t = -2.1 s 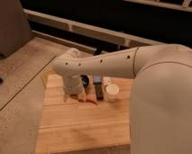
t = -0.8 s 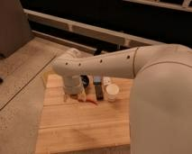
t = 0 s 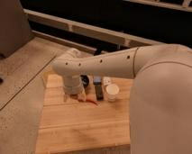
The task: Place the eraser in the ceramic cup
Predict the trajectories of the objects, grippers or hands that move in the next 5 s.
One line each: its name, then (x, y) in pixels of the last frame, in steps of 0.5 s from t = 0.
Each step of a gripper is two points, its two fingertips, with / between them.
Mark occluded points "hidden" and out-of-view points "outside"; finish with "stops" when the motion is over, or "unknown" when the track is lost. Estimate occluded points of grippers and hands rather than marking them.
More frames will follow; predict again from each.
robot's right gripper: (67, 103)/(86, 101) (70, 92)/(88, 90) (71, 81)/(88, 76) (81, 82)/(97, 77) (86, 83)/(101, 79) (90, 86)/(105, 84) (91, 90)/(105, 88) (92, 93)/(106, 92) (93, 96)/(106, 94) (96, 96)/(105, 95) (99, 94)/(100, 94)

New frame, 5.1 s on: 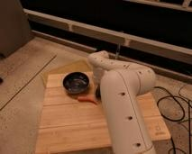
black rectangular eraser: (99, 91) (94, 78) (96, 72) (103, 72) (106, 73) (108, 75) (111, 79) (114, 82) (114, 82) (112, 82) (112, 83)
robot's right gripper: (98, 91)/(99, 91) (93, 77)/(94, 77) (97, 73)/(99, 73) (106, 73)/(107, 73) (106, 74)/(108, 73) (111, 76)/(112, 76) (112, 80)/(114, 80) (116, 84)/(117, 84) (115, 84)/(116, 84) (114, 84)/(115, 84) (113, 85)/(114, 85)

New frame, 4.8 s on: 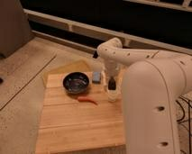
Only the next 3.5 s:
black rectangular eraser: (112, 83) (112, 84) (112, 86) (112, 86) (112, 87) (112, 88) (112, 89) (112, 90)
robot's right gripper: (113, 85)/(114, 85) (113, 86)/(114, 86) (113, 87)/(114, 87) (113, 88)/(114, 88) (108, 89)/(118, 88) (104, 88)/(122, 88) (104, 89)/(122, 88) (100, 78)/(118, 78)

